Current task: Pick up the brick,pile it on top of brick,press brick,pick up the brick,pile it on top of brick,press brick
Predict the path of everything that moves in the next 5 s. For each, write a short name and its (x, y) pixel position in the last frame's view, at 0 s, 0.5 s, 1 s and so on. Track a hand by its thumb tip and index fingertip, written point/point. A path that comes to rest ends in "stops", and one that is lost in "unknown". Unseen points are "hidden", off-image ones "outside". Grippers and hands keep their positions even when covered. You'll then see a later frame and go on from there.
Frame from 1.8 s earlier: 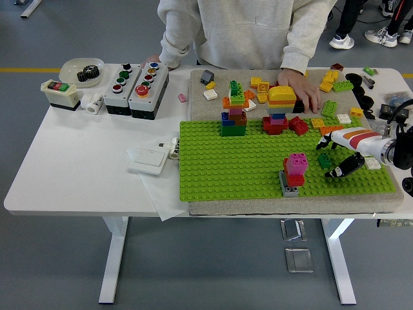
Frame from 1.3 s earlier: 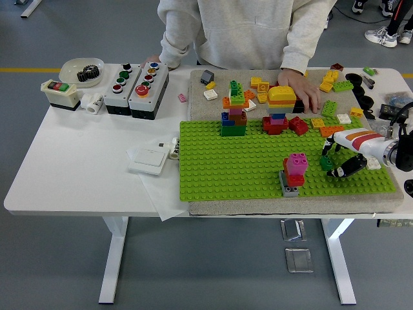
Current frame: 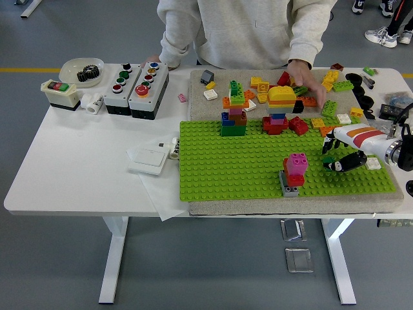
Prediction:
white five-fingered robot hand: (324, 165)/(323, 153) (328, 163)/(328, 150) (336, 167)/(332, 147) (343, 170)/(338, 148) (338, 174)/(332, 147) (330, 178)/(323, 149) (327, 179)/(321, 151) (326, 177)/(322, 155) (325, 174)/(325, 158) (326, 170)/(327, 157) (327, 167)/(328, 152)
human hand on the right: (298, 86)/(321, 108) (302, 126)/(320, 148) (301, 132)/(321, 159) (299, 131)/(319, 157) (297, 121)/(317, 146) (293, 109)/(313, 128) (292, 109)/(311, 129) (292, 109)/(311, 129) (292, 109)/(311, 129) (294, 113)/(313, 134) (299, 128)/(320, 151)

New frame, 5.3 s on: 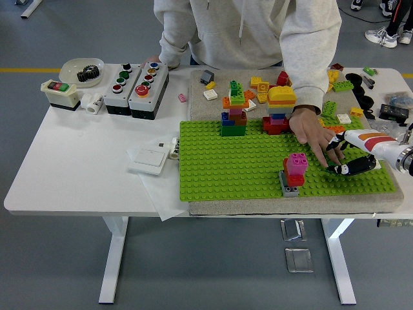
small dark green brick: (332, 170) (334, 170) (334, 170) (339, 169) (342, 162) (332, 166) stops
white five-fingered robot hand: (326, 169)/(327, 150) (322, 168)/(318, 144) (325, 167)/(319, 141) (327, 165)/(322, 138) (329, 164)/(324, 137) (331, 166)/(326, 139) (333, 169)/(329, 143) (330, 174)/(325, 149) (332, 174)/(328, 151) stops
human hand on the right: (303, 143)/(326, 167) (297, 128)/(316, 152) (330, 148)/(350, 154) (331, 160)/(351, 165) (334, 159)/(352, 165) (327, 160)/(343, 176) (330, 160)/(344, 172) (333, 153)/(357, 169) (328, 151)/(347, 169) (323, 152)/(339, 168) (326, 148)/(351, 164)

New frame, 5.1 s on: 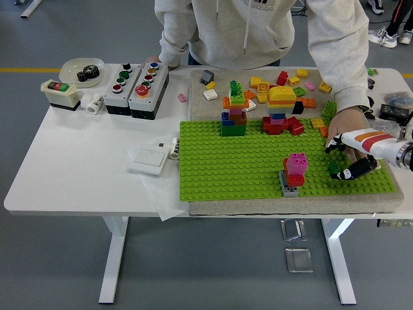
white five-fingered robot hand: (331, 176)/(325, 152) (331, 177)/(326, 154) (331, 178)/(327, 155) (332, 178)/(329, 155) (333, 178)/(330, 156) (332, 178)/(328, 157) (331, 176)/(329, 159) (330, 174)/(332, 161) (328, 170)/(333, 159) (330, 165)/(335, 158) (332, 156)/(338, 153)
human hand on the right: (327, 147)/(354, 163) (309, 92)/(331, 106) (278, 77)/(294, 89) (279, 80)/(294, 91) (279, 80)/(294, 91) stops

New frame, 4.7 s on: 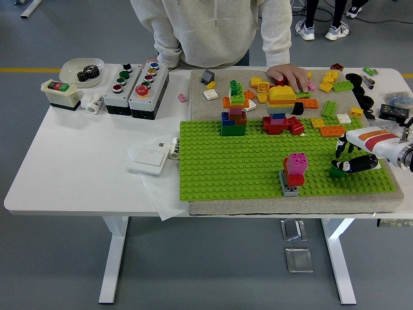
white five-fingered robot hand: (332, 162)/(337, 158) (333, 152)/(338, 149) (334, 165)/(338, 154) (334, 176)/(337, 160) (332, 177)/(335, 162) (331, 176)/(336, 165) (332, 172)/(336, 165) (333, 165)/(338, 160) (337, 159)/(342, 157) (338, 167)/(342, 159) (334, 179)/(337, 161)
human hand on the right: (280, 80)/(297, 92) (280, 80)/(297, 92) (281, 80)/(297, 92) (277, 74)/(299, 88) (303, 86)/(320, 100) (309, 97)/(326, 112) (303, 106)/(320, 122) (301, 108)/(318, 125) stops
human hand on the left: (155, 67)/(141, 67) (155, 67)/(141, 67) (155, 67)/(141, 67) (155, 67)/(141, 67) (169, 58)/(165, 61) outside outside outside outside outside outside

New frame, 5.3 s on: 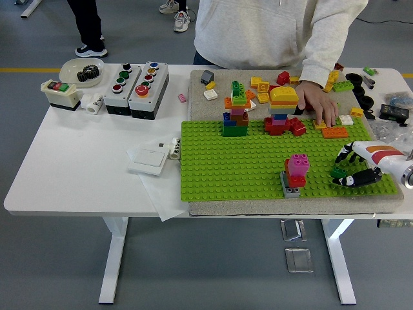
small dark green brick: (338, 173) (339, 174) (339, 176) (339, 175) (339, 174) (340, 172) (346, 162) (340, 147) (317, 148) (306, 157) (301, 160)
white five-fingered robot hand: (332, 181)/(336, 163) (333, 179)/(337, 167) (333, 179)/(338, 169) (333, 178)/(338, 168) (332, 179)/(338, 167) (333, 174)/(338, 165) (338, 163)/(344, 156) (333, 149)/(339, 141) (311, 149)/(315, 140) (300, 159)/(303, 150) (295, 163)/(297, 153)
human hand on the left: outside outside outside outside outside outside outside (171, 65)/(155, 64) (165, 70)/(154, 66) stops

